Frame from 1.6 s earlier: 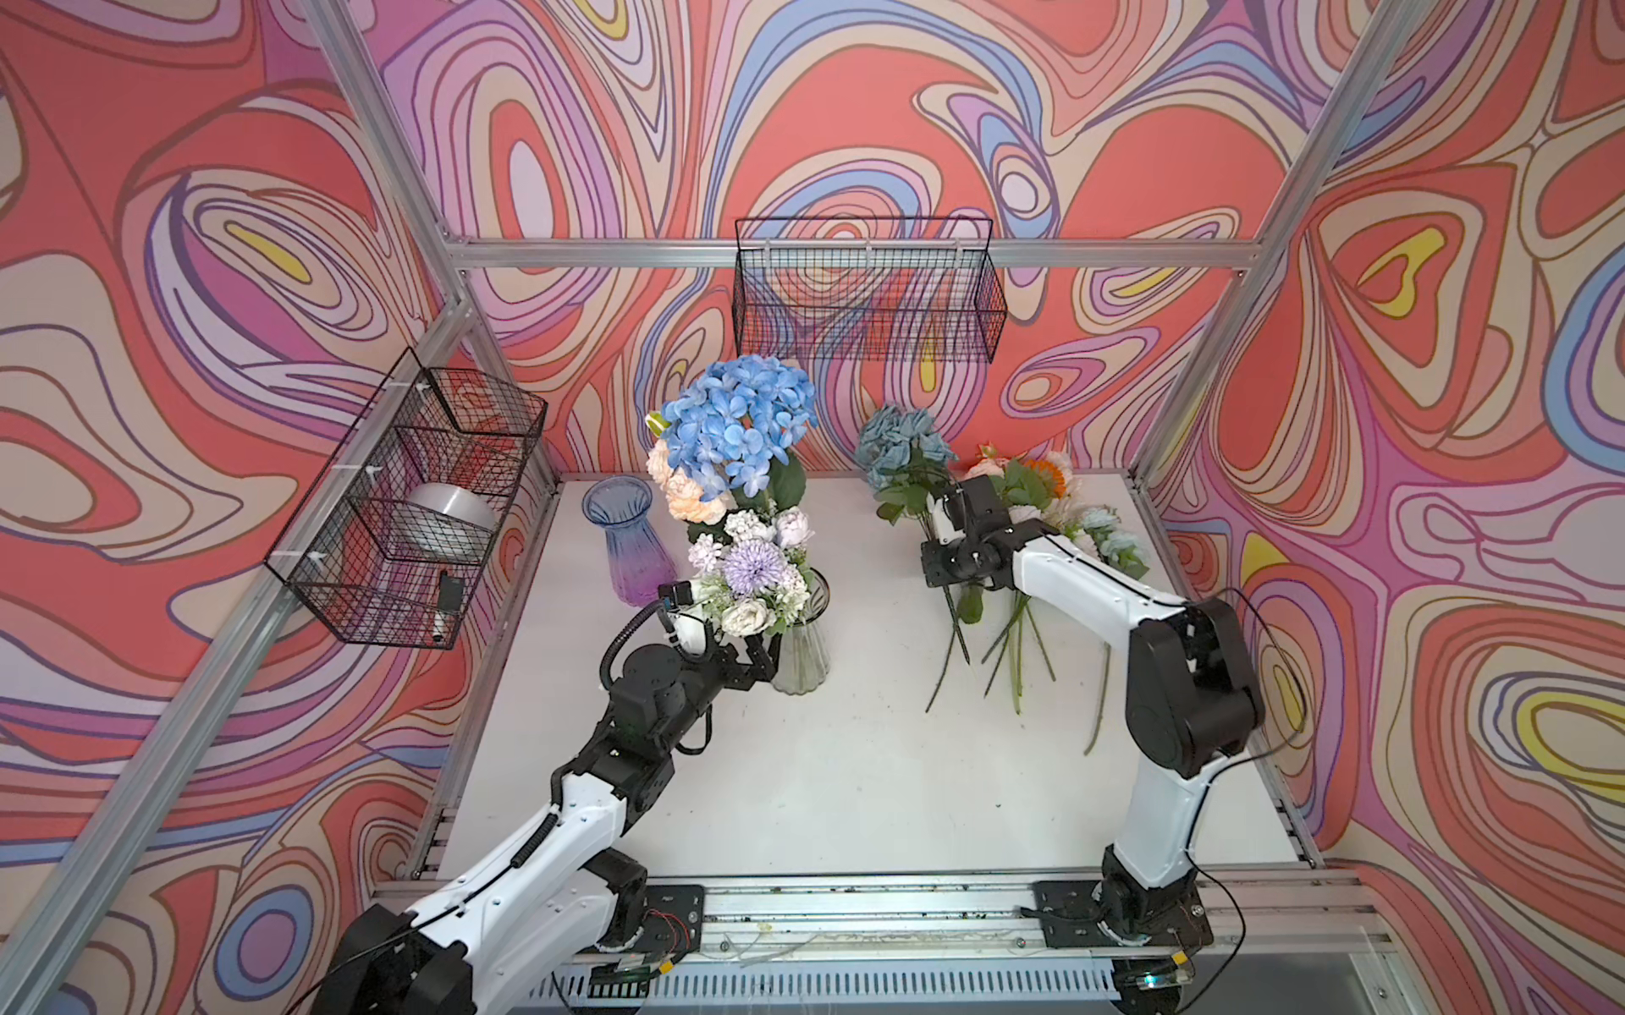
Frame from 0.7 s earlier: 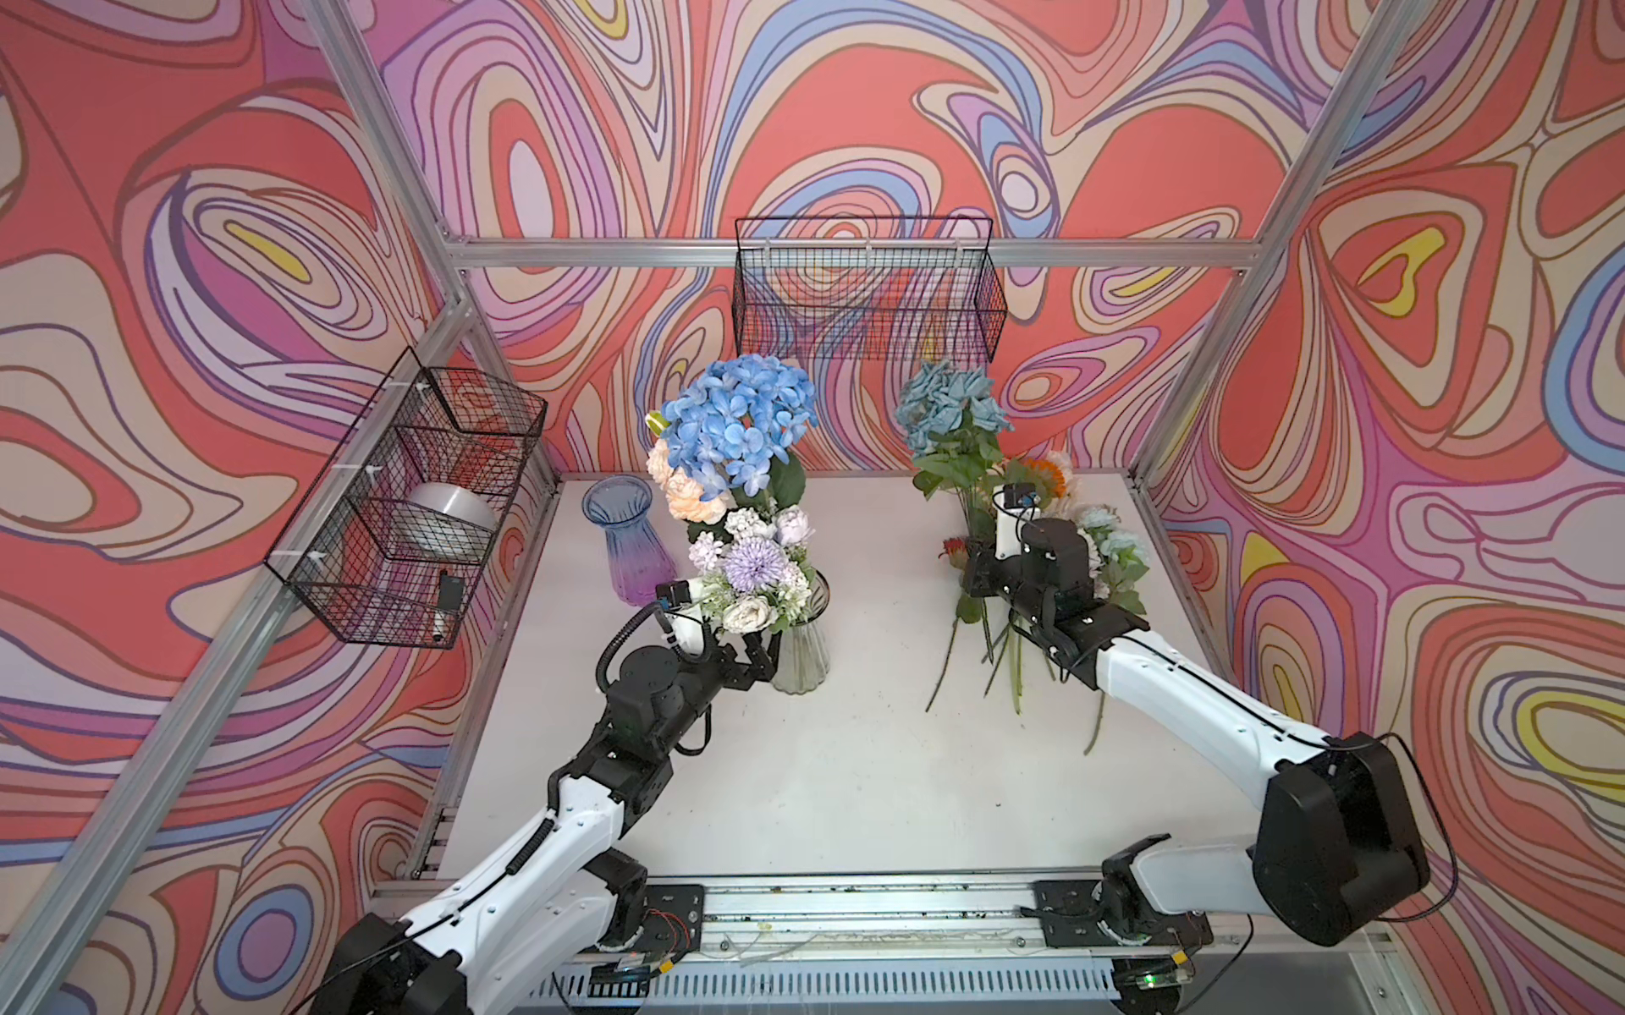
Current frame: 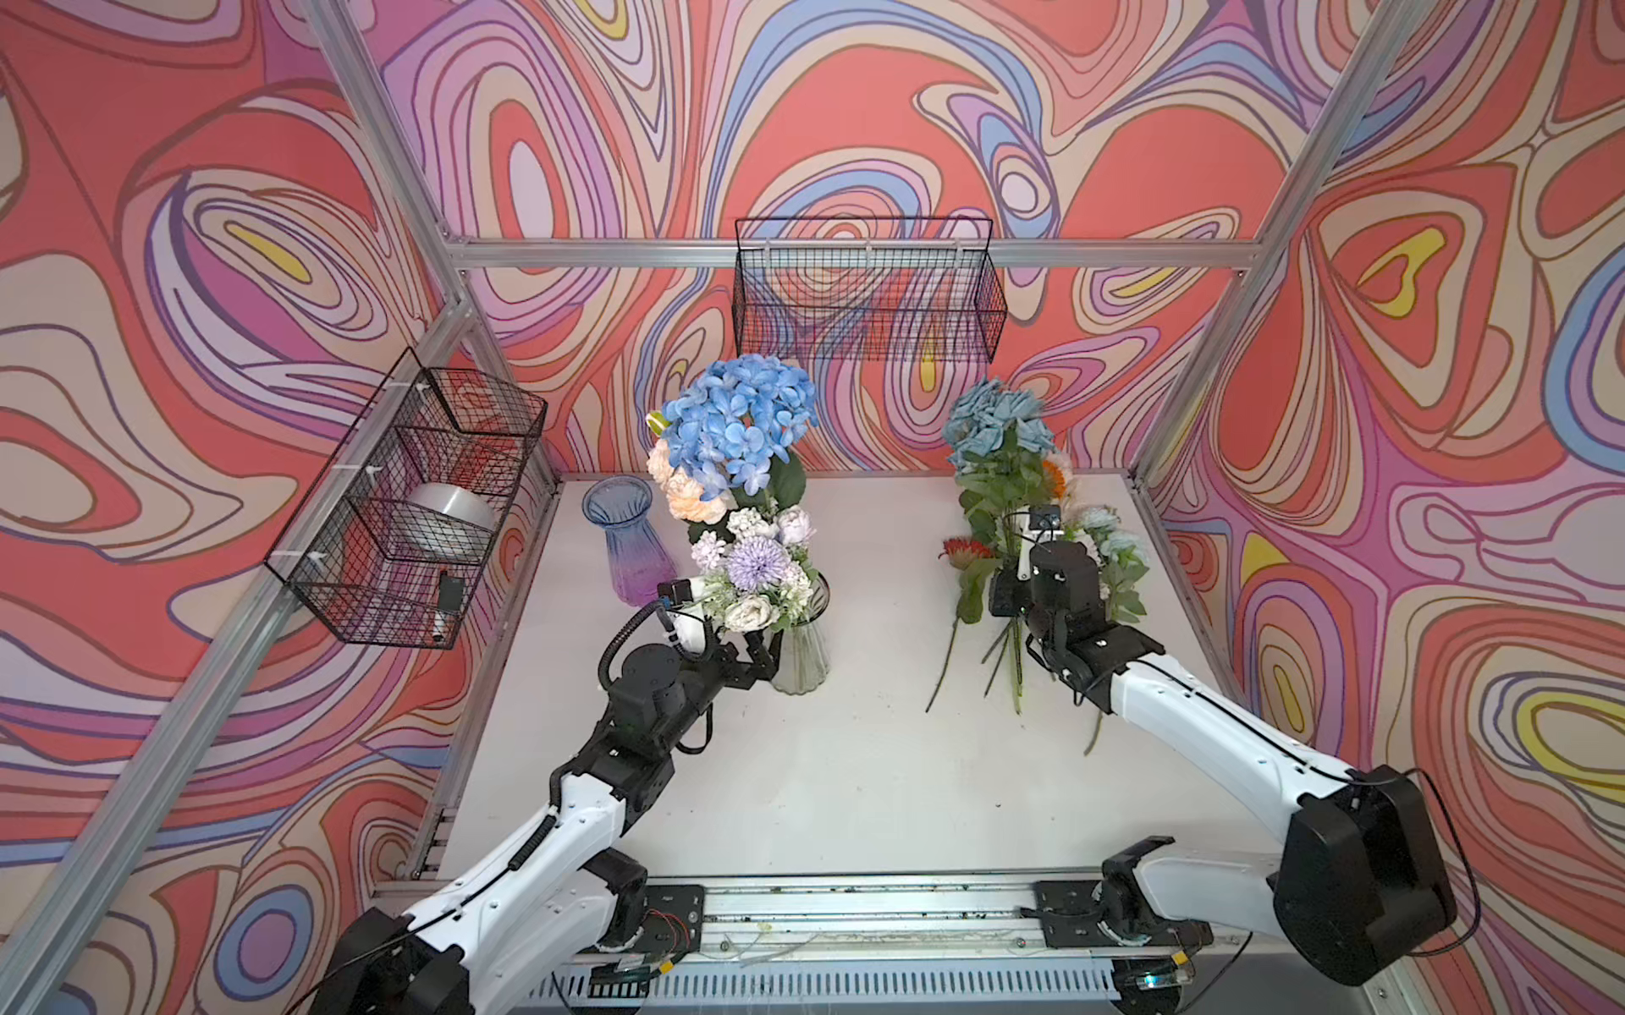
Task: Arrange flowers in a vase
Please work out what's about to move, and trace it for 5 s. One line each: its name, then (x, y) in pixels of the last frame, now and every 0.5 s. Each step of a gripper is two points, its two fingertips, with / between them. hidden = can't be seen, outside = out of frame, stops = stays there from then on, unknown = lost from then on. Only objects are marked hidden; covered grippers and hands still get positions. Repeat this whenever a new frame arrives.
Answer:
dusty blue rose bunch: (1003, 477) (986, 403) (968, 329) (883, 360) (870, 407) (837, 438) (822, 480) (840, 504) (826, 513) (812, 523) (814, 532)
robot's left gripper: (732, 611)/(784, 614) (730, 610)/(782, 612) (722, 604)/(774, 604) (714, 600)/(766, 597) (702, 605)/(755, 595) stops
robot's right gripper: (1007, 561)/(1010, 561) (1046, 512)/(1050, 512) (975, 436)/(978, 436) (857, 473)/(859, 471) (825, 518)/(826, 516) (807, 512)/(809, 509) (802, 551)/(804, 549) (812, 573)/(818, 567) (824, 576)/(843, 557) (802, 538)/(805, 535) (796, 574)/(810, 561)

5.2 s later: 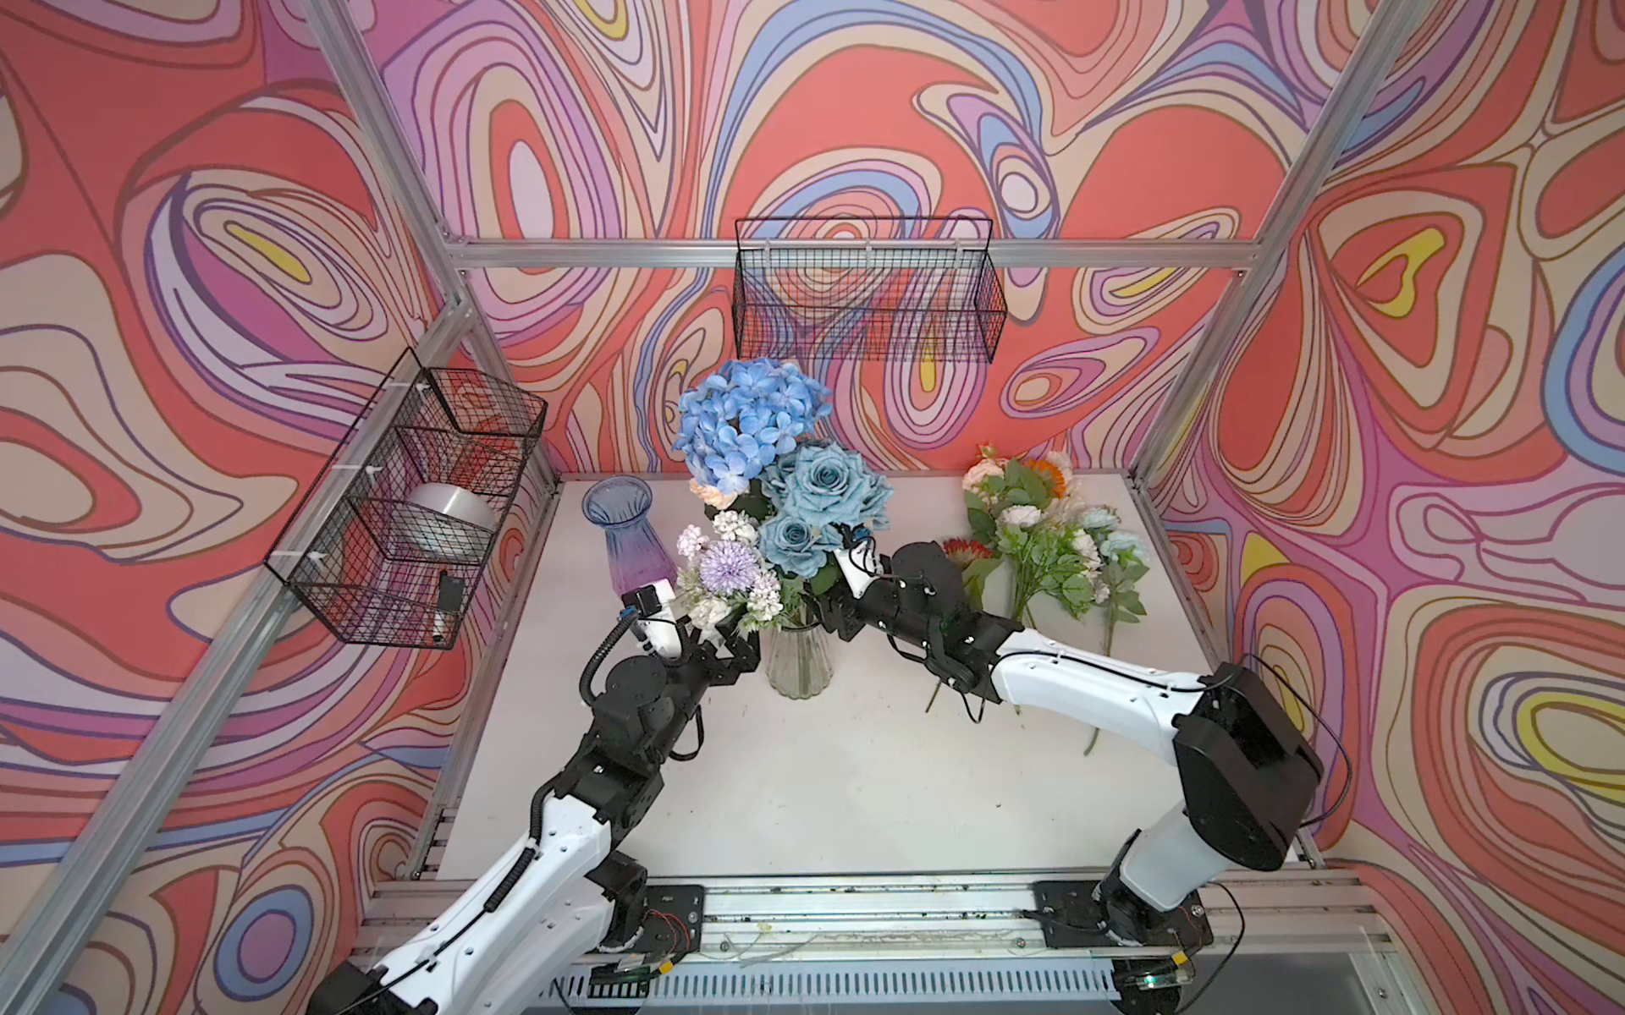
red gerbera flower: (957, 612) (957, 612) (957, 612) (957, 612) (959, 589) (961, 551) (950, 499) (916, 479) (869, 507) (820, 549) (796, 572)
robot's left gripper: (704, 611)/(756, 603) (688, 635)/(741, 628) (708, 675)/(762, 673) (726, 668)/(782, 674) (725, 651)/(782, 654) (730, 646)/(786, 653) (739, 624)/(796, 633) (733, 600)/(787, 606) stops
robot's right gripper: (793, 586)/(820, 562) (822, 624)/(864, 587) (920, 609)/(964, 605) (944, 619)/(968, 622) (957, 621)/(959, 622) (959, 599)/(961, 600) (943, 514)/(945, 514) (914, 513)/(916, 512) (825, 570)/(826, 568) (800, 579)/(802, 576) (788, 584)/(789, 581)

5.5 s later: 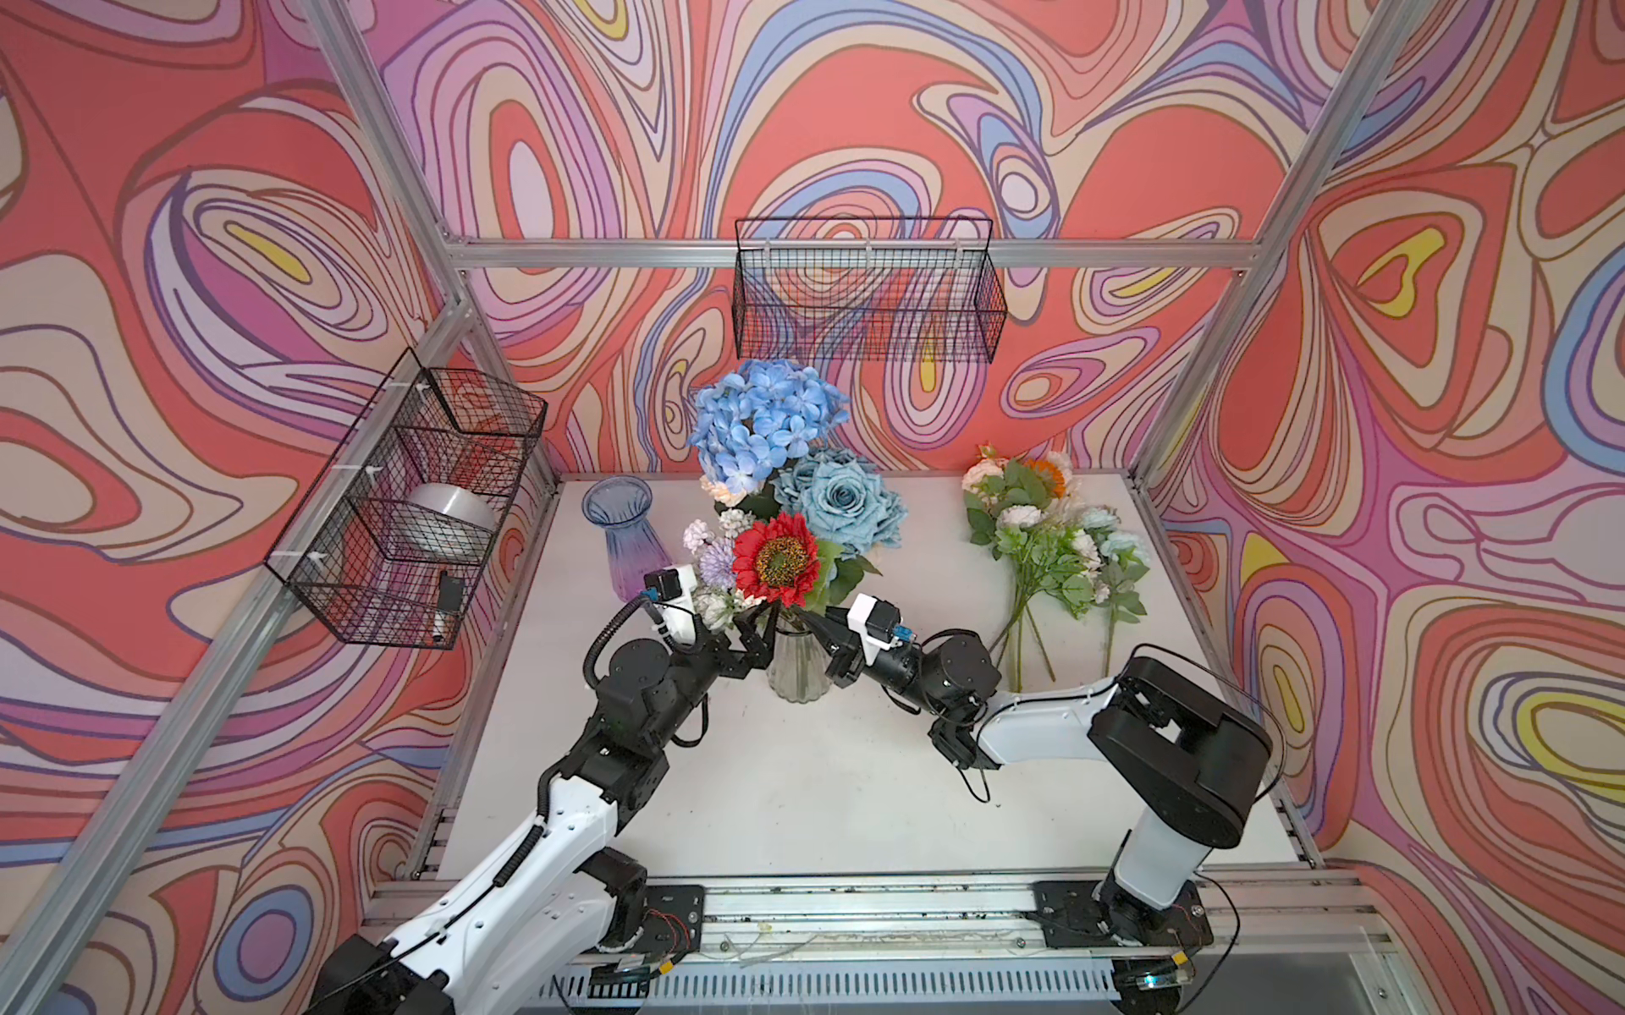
red gerbera flower: (790, 581) (795, 624) (796, 623) (795, 617) (792, 610) (806, 609) (813, 604) (820, 599) (812, 624) (817, 630) (822, 636)
blue hydrangea: (769, 469) (785, 469) (785, 468) (786, 467) (787, 465) (795, 462) (797, 462) (802, 459) (795, 467) stops
robot's left gripper: (724, 597)/(777, 599) (723, 596)/(776, 598) (722, 596)/(775, 598) (721, 605)/(774, 610) (747, 619)/(800, 632) (770, 611)/(818, 628) (770, 596)/(818, 612) (775, 592)/(822, 608) (745, 595)/(796, 603) (733, 610)/(783, 618) (733, 614)/(784, 621)
robot's right gripper: (793, 606)/(795, 604) (792, 623)/(803, 606) (799, 634)/(817, 602) (790, 610)/(798, 599) (783, 607)/(791, 596) (799, 616)/(815, 596) (833, 648)/(853, 622) (892, 635)/(924, 614) (992, 582)/(1023, 583) stops

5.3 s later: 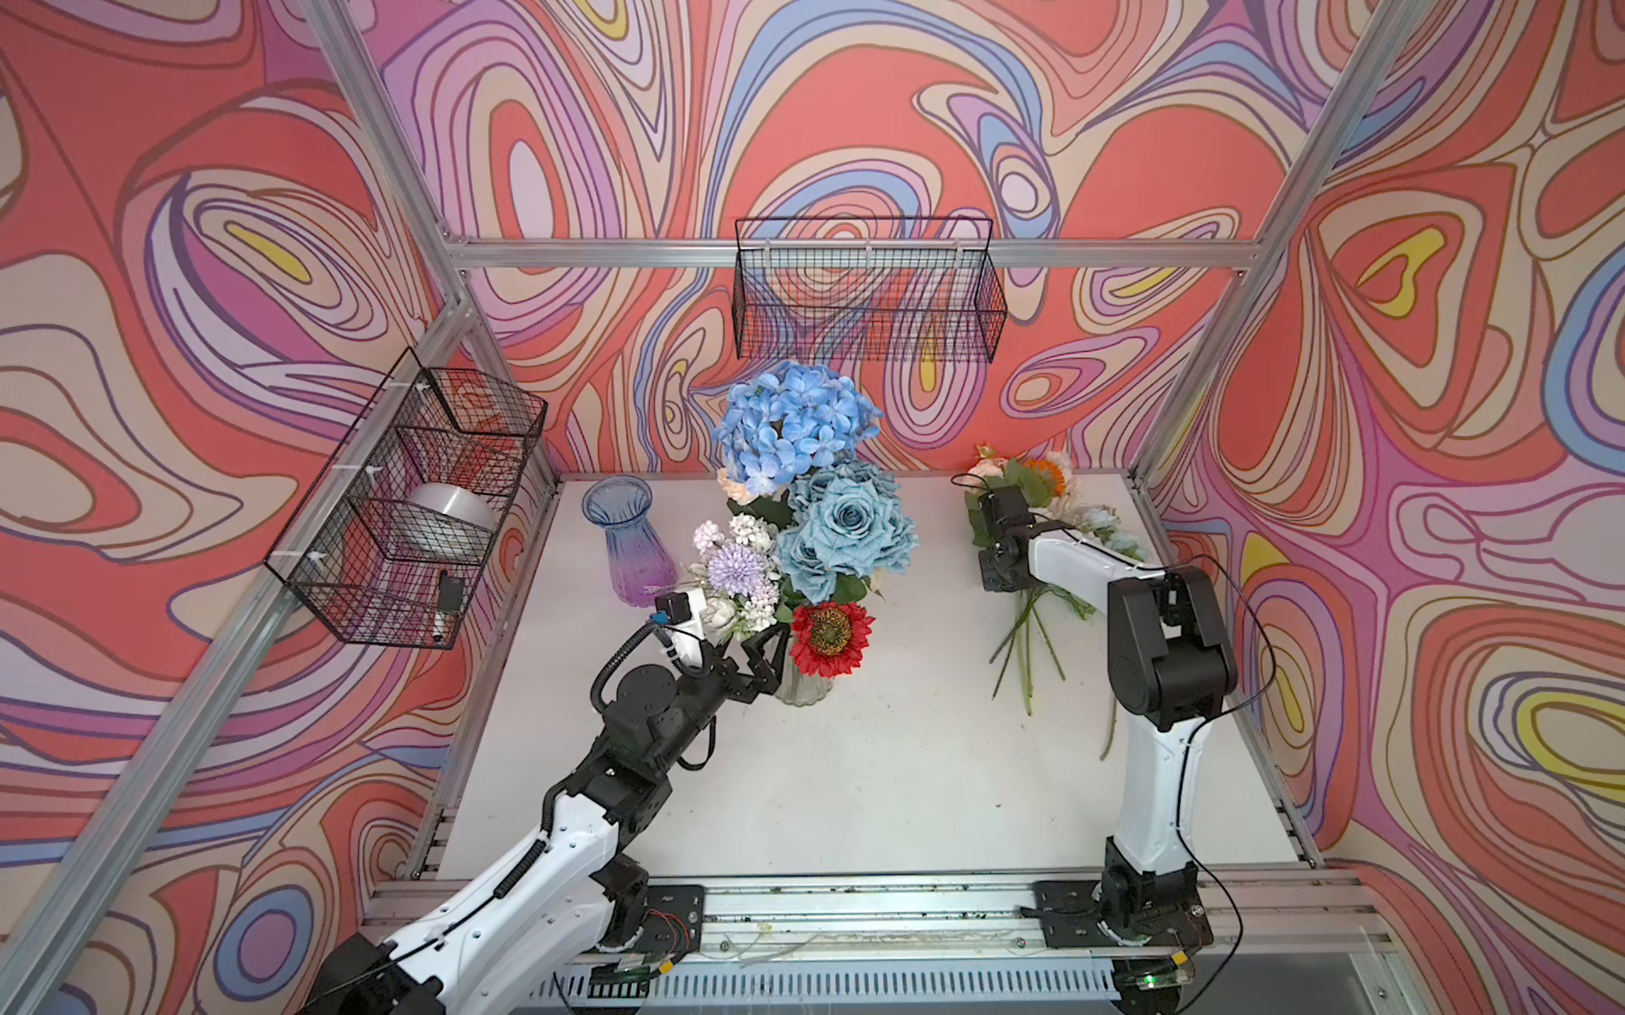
peach rose spray: (1006, 558) (982, 560) (959, 562) (949, 562) (947, 561) (948, 551) (950, 533) (955, 518) (960, 492) (1003, 385) (1001, 291)
orange flower stem: (1031, 543) (1012, 548) (993, 554) stops
leafy pink flower sprig: (1041, 584) (1024, 589) (1007, 594) stops
robot's left gripper: (738, 618)/(788, 623) (739, 616)/(789, 622) (740, 614)/(790, 619) (732, 608)/(782, 615) (714, 631)/(766, 639) (718, 662)/(773, 669) (770, 658)/(832, 680) (771, 604)/(838, 616) (755, 596)/(822, 610) (726, 621)/(789, 636) (733, 629)/(792, 647)
robot's right gripper: (1007, 576)/(1024, 574) (1014, 580)/(1016, 580) (959, 587)/(971, 589) (957, 566)/(967, 568) (937, 570)/(953, 570) (946, 582)/(948, 581) (942, 559)/(945, 560) (942, 551)/(945, 551) (946, 525)/(949, 525) (970, 463)/(973, 463) (952, 413)/(954, 411)

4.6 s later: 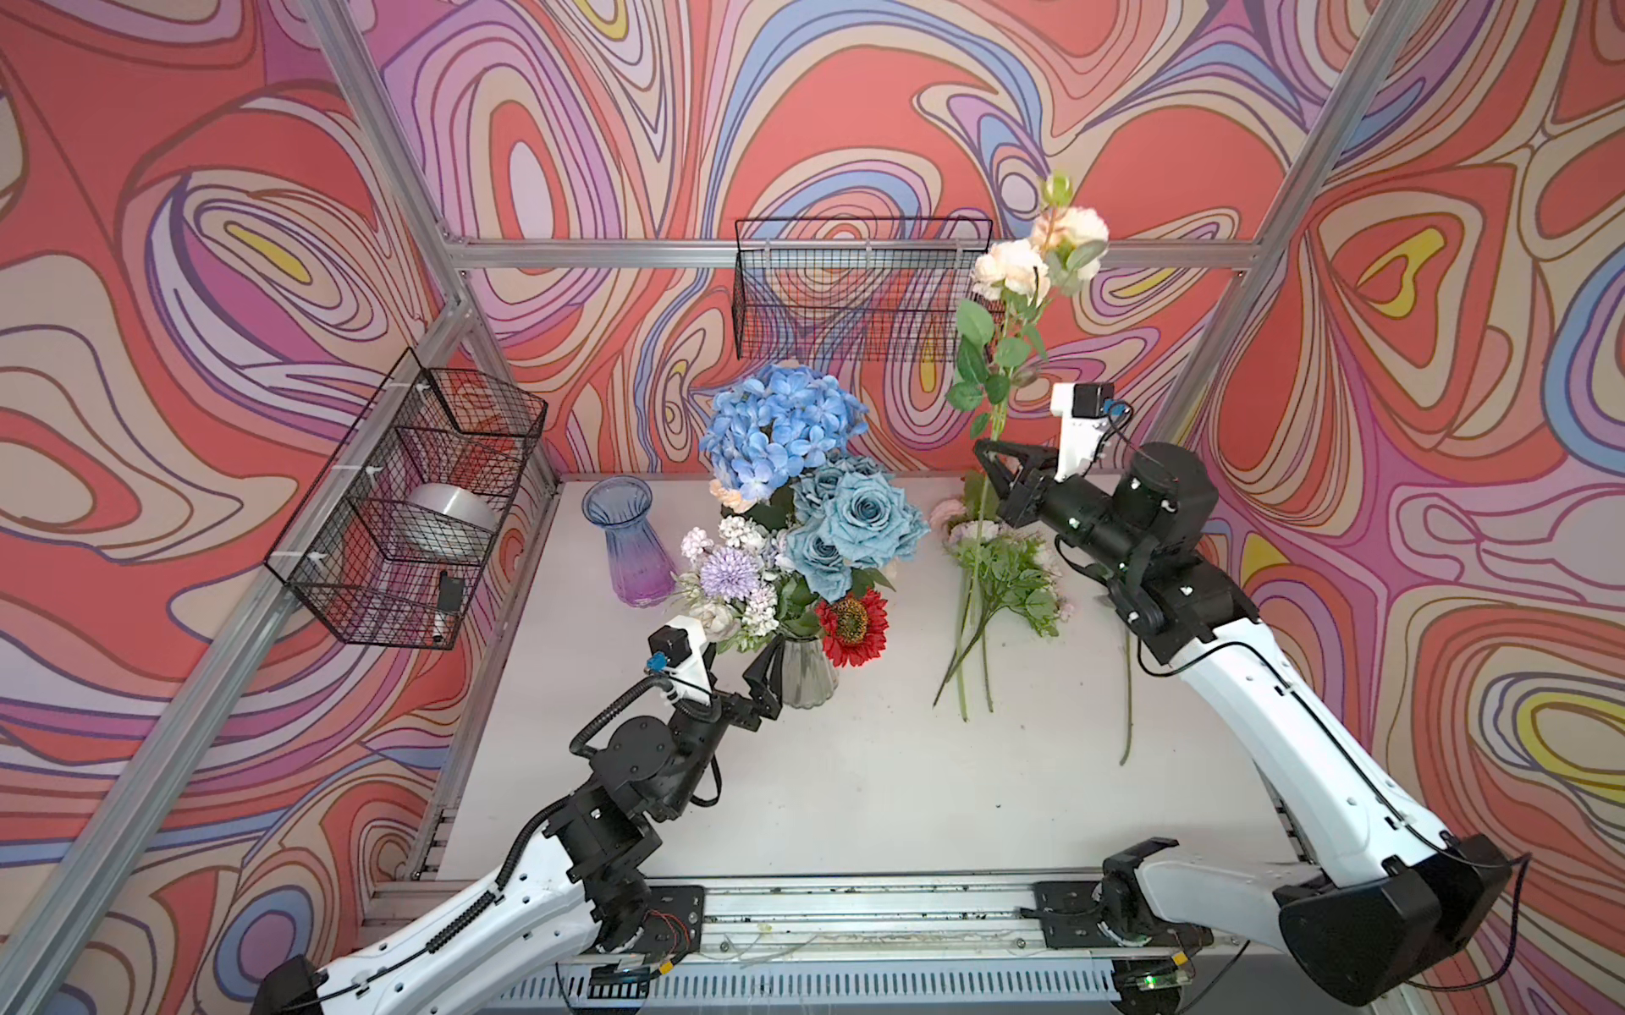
peach rose spray: (1013, 360) (998, 274) (815, 343) (772, 401) (749, 452) (757, 500) (765, 548) (795, 573) (780, 563) stops
robot's left gripper: (724, 623)/(783, 636) (728, 630)/(787, 648) (730, 626)/(779, 639) (733, 603)/(767, 612) stops
robot's right gripper: (976, 444)/(978, 443) (933, 419)/(935, 417) (785, 485)/(786, 483) (745, 533)/(746, 529) (740, 542)/(742, 538) (748, 578)/(750, 575) (752, 597)/(764, 580) (760, 587)/(775, 565) (759, 572)/(761, 569) (762, 586)/(768, 579) (764, 590)/(779, 569)

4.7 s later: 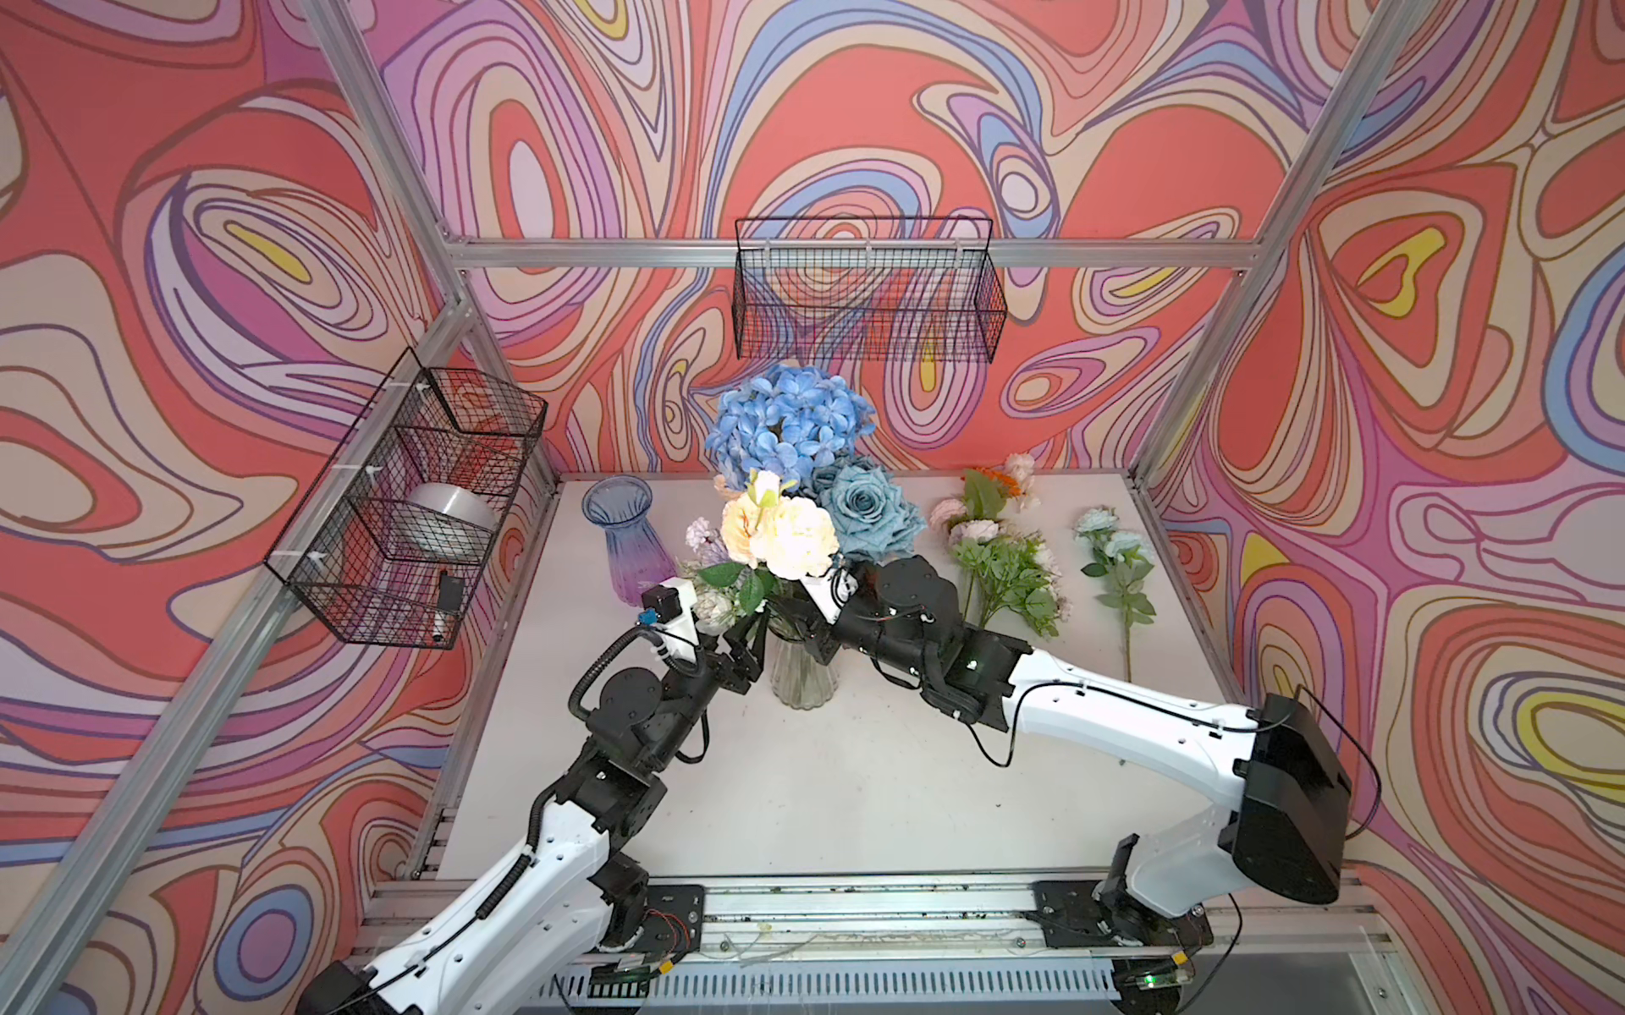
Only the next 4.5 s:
clear glass vase: (805, 647) (804, 648) (802, 650) (802, 650) (802, 650) (802, 650) (802, 650) (802, 650) (802, 647) (798, 610)
dusty blue rose bunch: (845, 556) (847, 557) (849, 559) (851, 561) (853, 563) (853, 563) (853, 563) (853, 563) (855, 559) (847, 519)
red gerbera flower: (833, 627) (828, 635) (826, 637) (828, 637) (830, 634) (833, 634) (820, 628) (812, 632) (810, 633) (799, 594)
peach rose spray: (774, 558) (769, 554) (771, 549) (787, 551) (792, 556) (790, 556) (790, 556) (790, 556) (793, 550) (787, 507)
blue hydrangea: (790, 472) (792, 475) (793, 475) (795, 475) (795, 475) (795, 475) (795, 475) (795, 475) (801, 470) (799, 435)
lilac and white bouquet: (744, 589) (744, 589) (743, 589) (741, 591) (741, 591) (741, 591) (741, 591) (741, 591) (744, 585) (743, 545)
small peach flower stem: hidden (744, 510) hidden (747, 510) (747, 510) (747, 510) (747, 510) (747, 510) (751, 504) (750, 466)
robot's left gripper: (731, 597)/(768, 605) (728, 596)/(766, 605) (728, 596)/(765, 605) (713, 605)/(769, 616) (708, 632)/(763, 639) (698, 657)/(753, 645) (696, 651)/(751, 636) stops
robot's right gripper: (762, 595)/(778, 575) (764, 581)/(774, 568) (772, 578)/(773, 576) (786, 596)/(803, 574) (846, 619)/(900, 569) (865, 690)/(915, 644) (802, 680)/(848, 631) (785, 648)/(831, 610) (778, 632)/(809, 605) (773, 600)/(805, 576)

